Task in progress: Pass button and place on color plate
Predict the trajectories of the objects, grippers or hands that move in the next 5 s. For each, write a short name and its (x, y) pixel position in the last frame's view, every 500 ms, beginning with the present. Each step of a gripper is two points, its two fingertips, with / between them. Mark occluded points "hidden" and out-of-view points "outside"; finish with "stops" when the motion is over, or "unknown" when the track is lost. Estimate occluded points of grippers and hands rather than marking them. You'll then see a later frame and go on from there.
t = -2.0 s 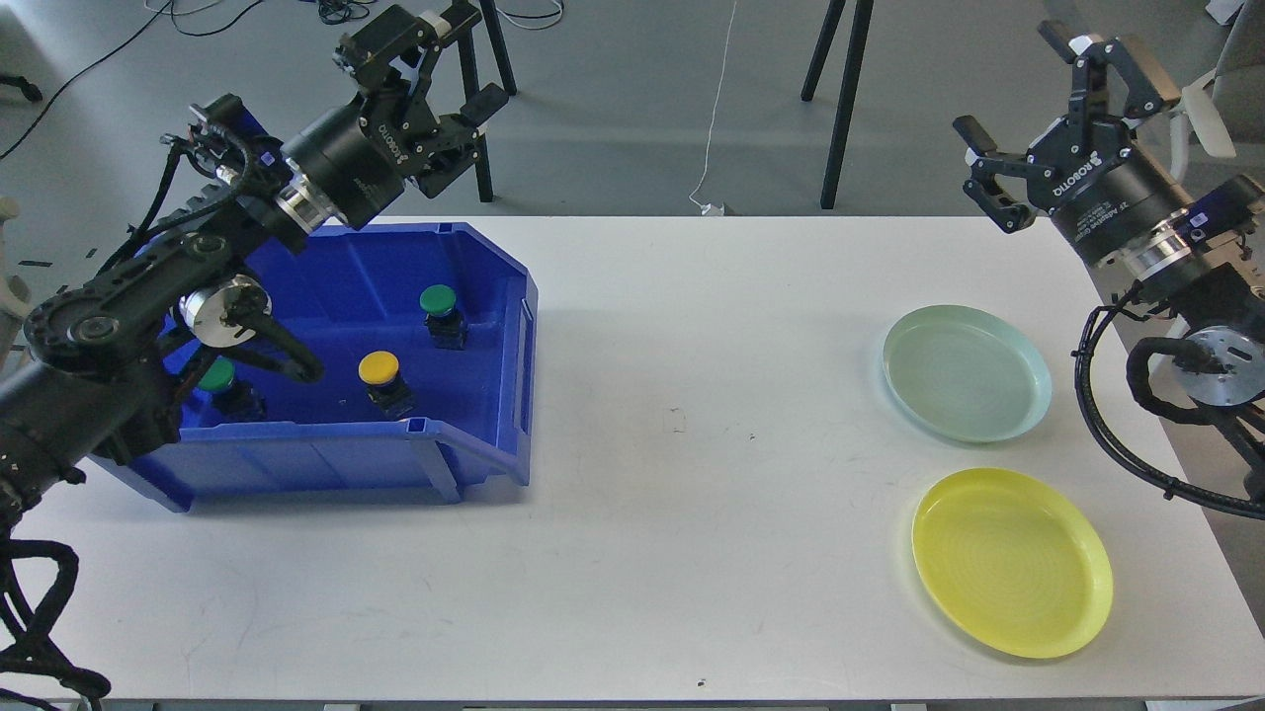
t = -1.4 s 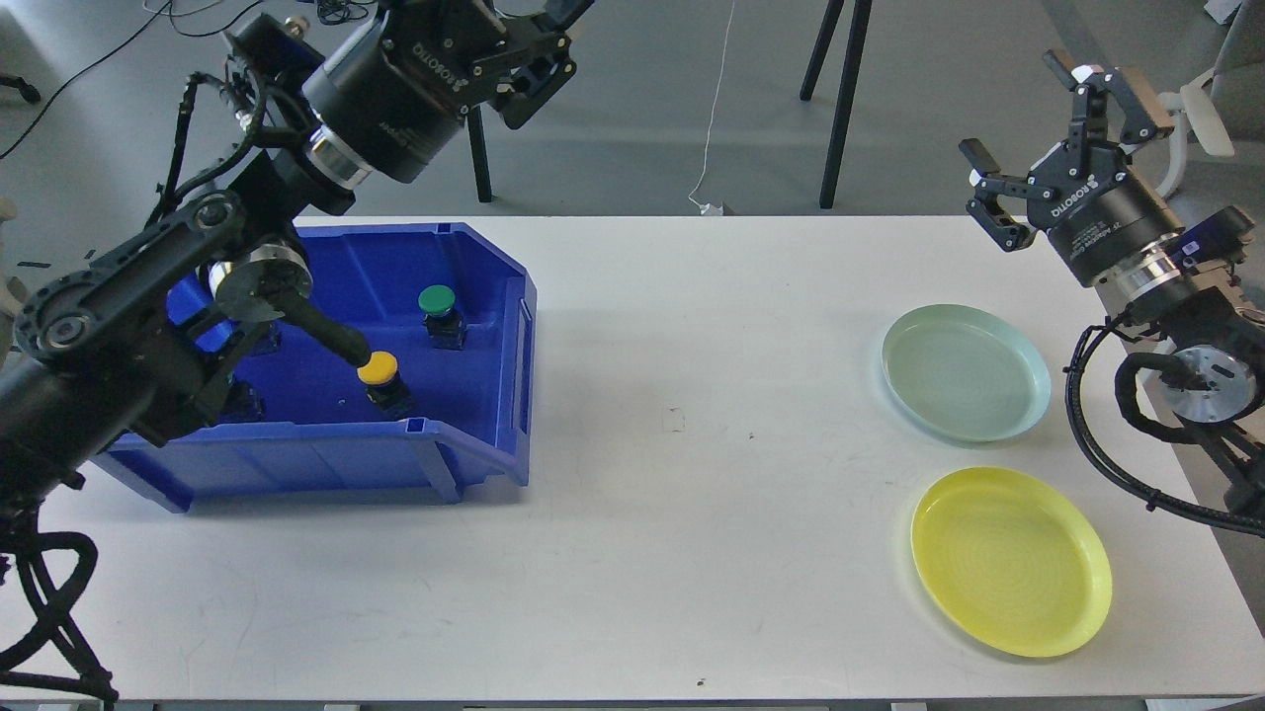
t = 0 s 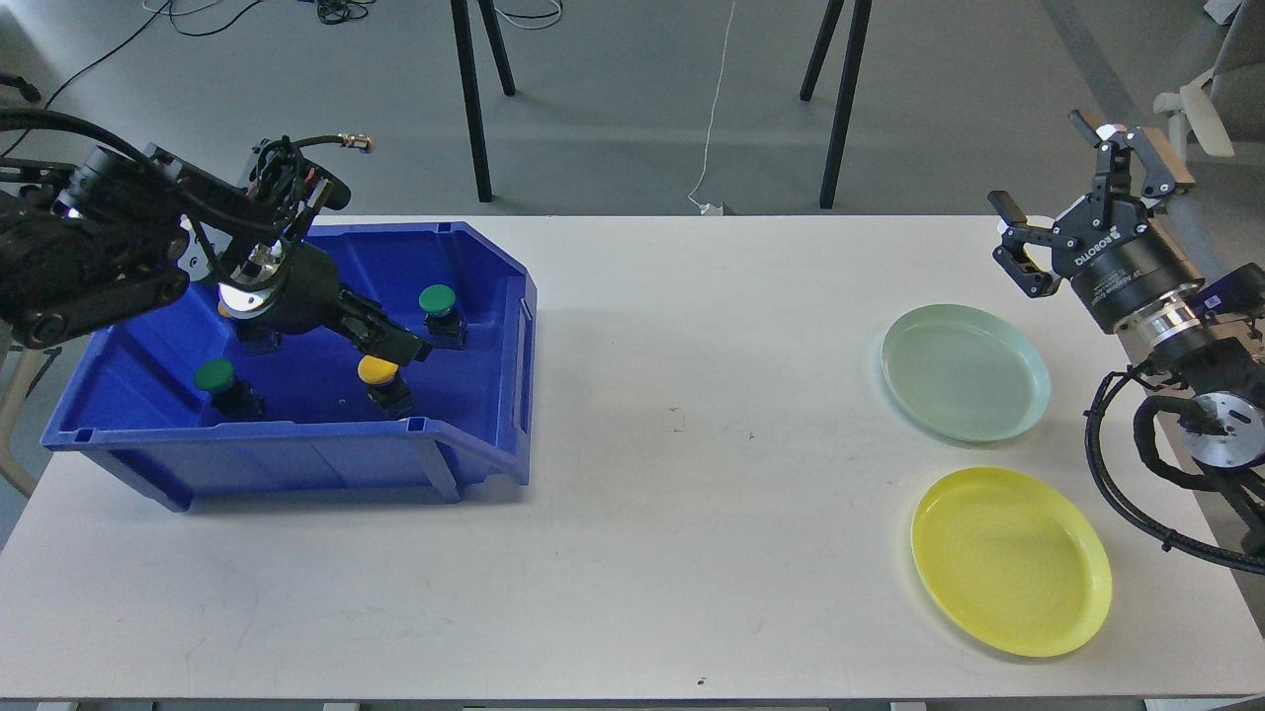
yellow push button: (385, 383) (385, 383) (385, 383) (399, 373) (507, 310) (614, 246) (678, 214) (678, 221) (678, 223) (676, 224) (695, 229)
robot's left gripper: (417, 348)/(367, 316) (403, 365)/(353, 336) (392, 381)/(346, 356) (380, 366)/(374, 362) (390, 273)/(385, 271) (613, 185)/(612, 191) (641, 213)/(641, 220) (643, 218)/(644, 225) (643, 219)/(643, 226) (643, 212)/(644, 233) (632, 199)/(640, 261)
robot's right gripper: (1075, 115)/(998, 189) (1074, 124)/(998, 197) (1074, 139)/(999, 211) (1074, 145)/(999, 216) (1087, 139)/(1010, 210) (1003, 127)/(926, 200) (784, 154)/(743, 227) (714, 183)/(674, 256) (668, 202)/(665, 208) (667, 206)/(667, 206) (682, 212)/(682, 212)

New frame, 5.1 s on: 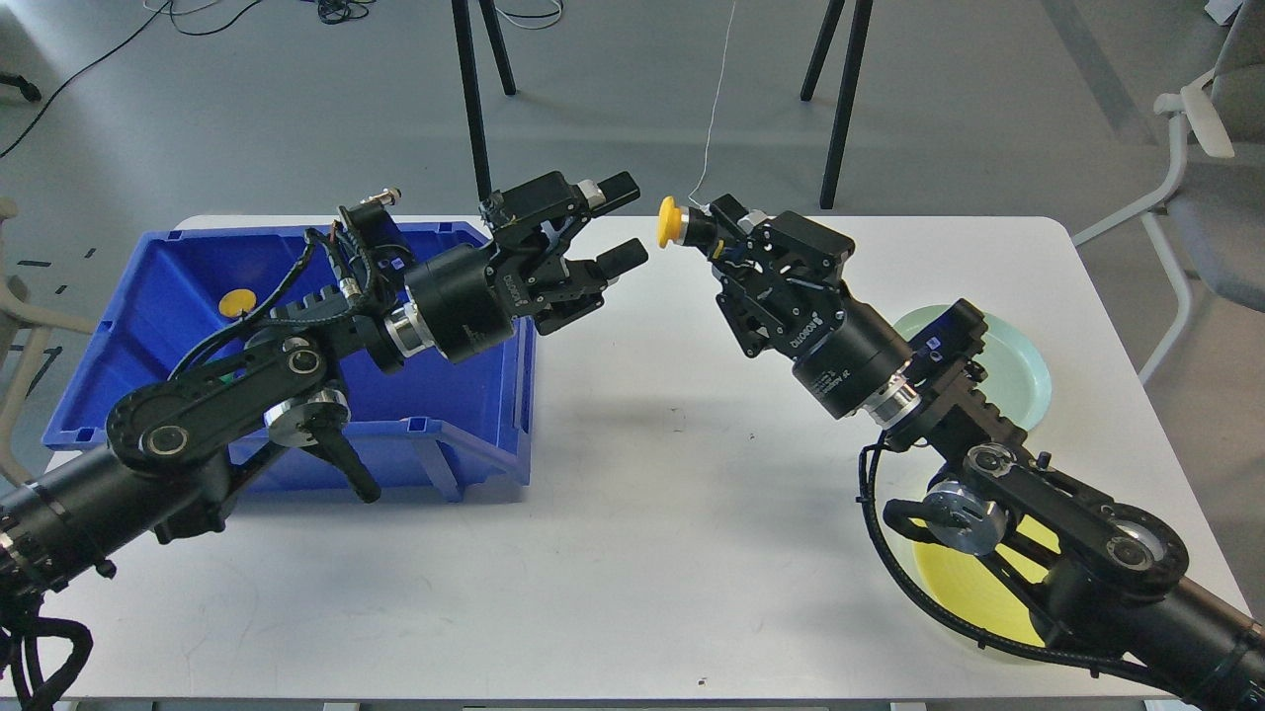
yellow push button: (708, 231) (976, 393) (1073, 531) (1044, 530) (1033, 523) (1024, 517) stops
robot's left gripper: (632, 199)/(641, 261) (627, 198)/(637, 260) (626, 197)/(637, 259) (636, 183)/(648, 248) (422, 119)/(405, 158) (262, 357)/(205, 329) (251, 361)/(192, 331) (262, 389)/(205, 361) (250, 391)/(192, 364) (250, 385)/(192, 360) (241, 384)/(181, 360)
robot's right gripper: (712, 217)/(712, 217) (981, 381)/(981, 381) (1083, 502)/(1080, 538) (1071, 493)/(1062, 548) (1073, 479)/(1053, 539) (1119, 364)/(1062, 428) (1116, 374)/(1059, 438) (1112, 378)/(1056, 443) (1109, 383)/(1052, 448) stops

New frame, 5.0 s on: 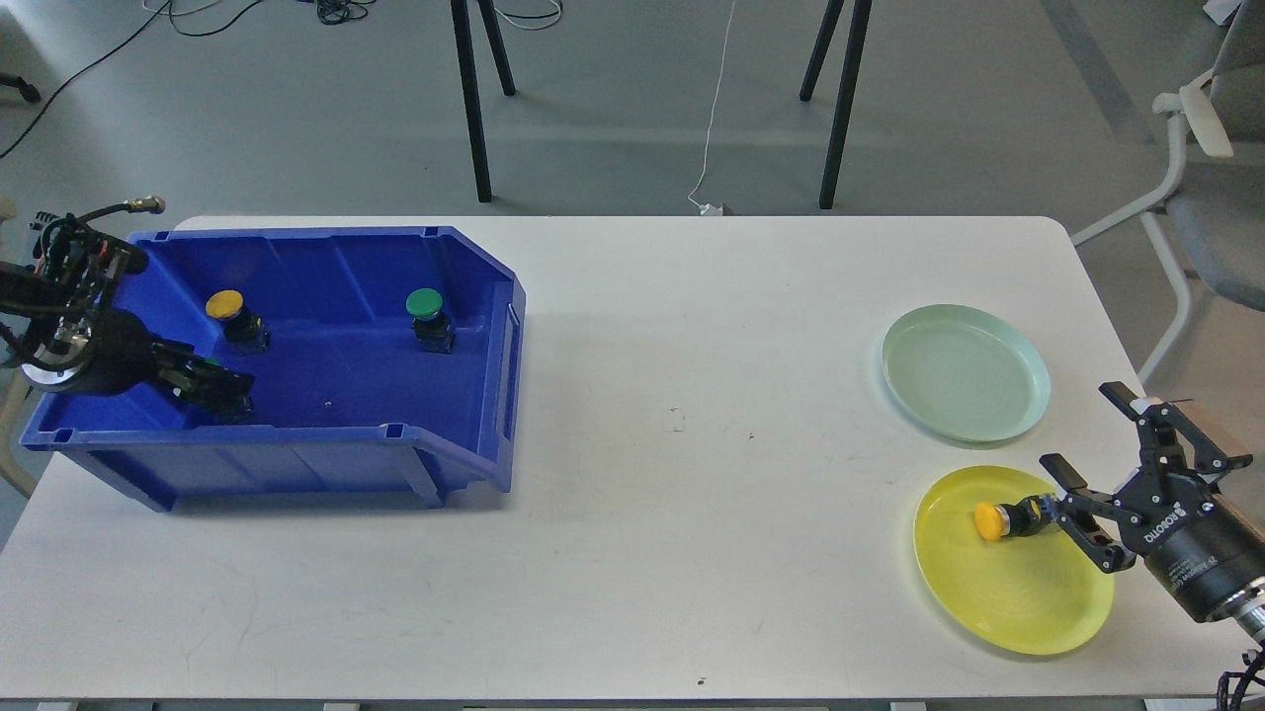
green push button: (223, 393) (222, 394) (219, 395) (219, 395) (220, 395) (227, 395) (234, 391) (290, 326) (472, 189) (664, 274) (669, 278)
robot's left gripper: (241, 384)/(181, 360) (234, 383)/(173, 359) (247, 386)/(187, 362) (244, 387)/(185, 363) (243, 401)/(184, 379) (246, 395)/(200, 377) (236, 388)/(224, 384) (247, 334)/(238, 332) (484, 179)/(481, 186) (658, 271)/(655, 279) (651, 261)/(648, 270)
robot's right gripper: (1106, 386)/(1049, 451) (1104, 388)/(1047, 453) (1105, 394)/(1048, 459) (1105, 398)/(1048, 463) (1104, 399)/(1048, 464) (1105, 402)/(1048, 467) (1105, 402)/(1048, 467) (1112, 395)/(1054, 460) (1113, 281)/(1039, 351) (825, 179)/(772, 251) (706, 249)/(668, 319)

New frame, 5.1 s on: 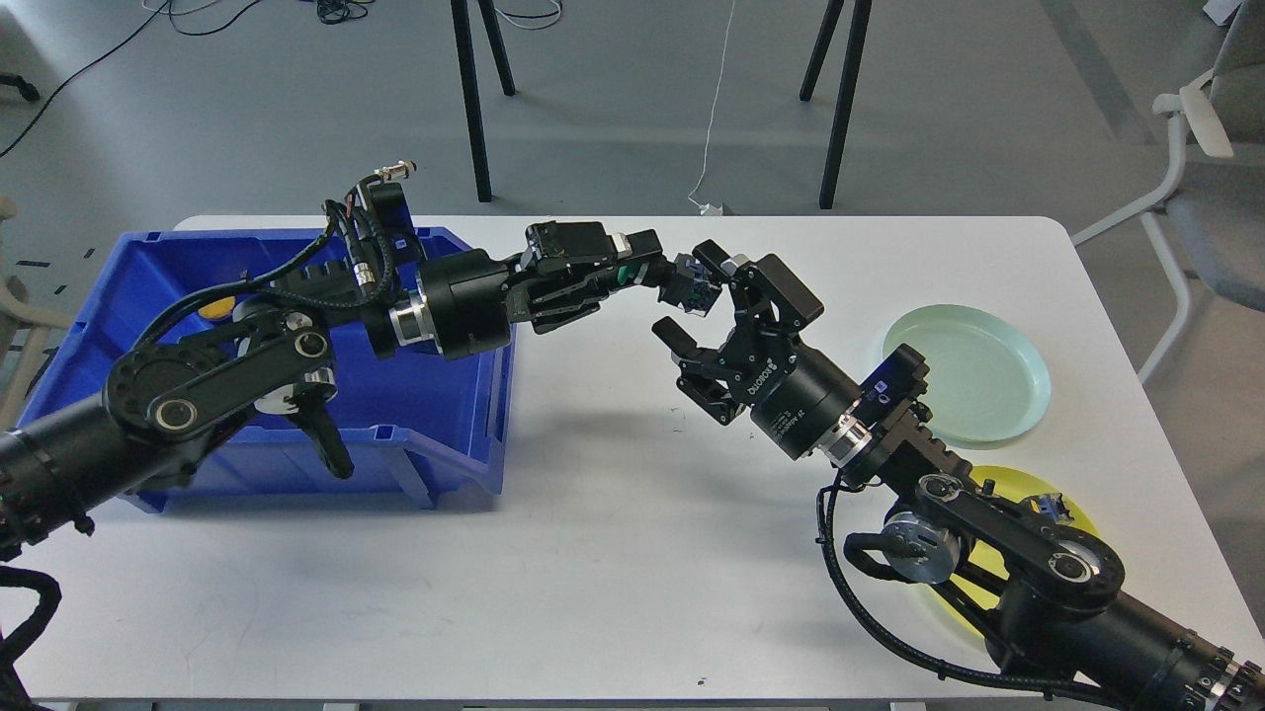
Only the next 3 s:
green push button: (670, 278) (700, 274) (742, 268) (864, 274) (949, 322) (984, 366) (943, 391)
robot's left gripper: (651, 261)/(648, 270) (650, 261)/(647, 269) (641, 235)/(630, 284) (632, 228)/(623, 281) (629, 226)/(621, 280) (629, 226)/(621, 280) (558, 103)/(582, 174)
robot's right gripper: (698, 250)/(660, 318) (660, 270)/(660, 270) (670, 263)/(669, 264) (875, 270)/(875, 270) (1049, 338)/(1050, 368) (1049, 320)/(1049, 372) (1161, 69)/(1080, 144)

